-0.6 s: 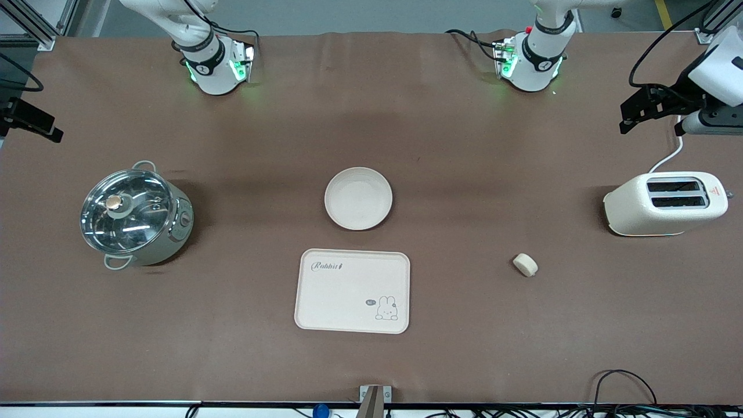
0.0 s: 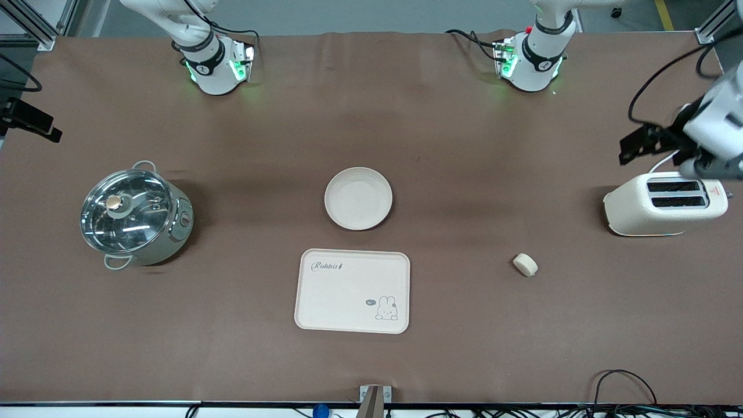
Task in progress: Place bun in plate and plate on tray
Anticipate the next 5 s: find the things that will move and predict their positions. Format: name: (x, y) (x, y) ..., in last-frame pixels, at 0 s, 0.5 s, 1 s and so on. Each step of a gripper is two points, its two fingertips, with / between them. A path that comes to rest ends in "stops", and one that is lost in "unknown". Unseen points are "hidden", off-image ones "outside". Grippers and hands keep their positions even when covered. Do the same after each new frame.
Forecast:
small white bun: (525, 265) (525, 265) (525, 265) (525, 265) (519, 263) (479, 250) (413, 223) hidden hidden (373, 209) (383, 249)
round cream plate: (359, 199) (359, 199) (359, 199) (359, 199) (359, 199) (359, 199) (359, 199) (359, 199) (359, 199) (362, 202) (371, 240)
robot's left gripper: (622, 163)/(670, 164) (579, 247)/(617, 241) (543, 275)/(572, 261) (519, 277)/(541, 259) (517, 271)/(529, 261) (477, 259)/(484, 251) (405, 228)/(412, 219) (363, 208)/(372, 197) (353, 217)/(370, 195) (416, 255)/(442, 231) (549, 245)/(591, 229)
robot's right gripper: (8, 131)/(59, 137) (69, 147)/(111, 150) (173, 179)/(205, 179) (251, 177)/(283, 177) (287, 190)/(315, 190) (310, 189)/(338, 188) (310, 192)/(337, 192) (316, 194)/(333, 194) (324, 196)/(327, 196) (329, 198)/(330, 198) (337, 232)/(338, 232)

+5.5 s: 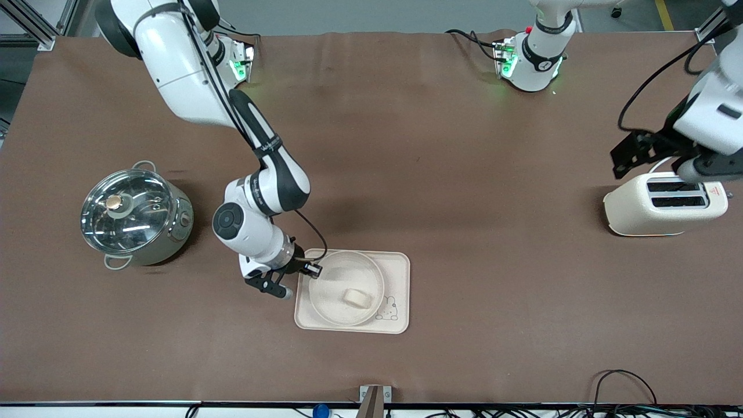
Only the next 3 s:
robot's left gripper: (619, 174)/(672, 170) (617, 125)/(668, 125) (611, 122)/(661, 122) (608, 123)/(658, 125) (609, 125)/(658, 126) (609, 125)/(659, 126) (615, 122)/(667, 123)
robot's right gripper: (314, 275)/(315, 276) (312, 284)/(314, 285) (313, 283)/(316, 284) (305, 275)/(328, 284) (222, 248)/(257, 260) (83, 188)/(123, 200) outside/(29, 145)

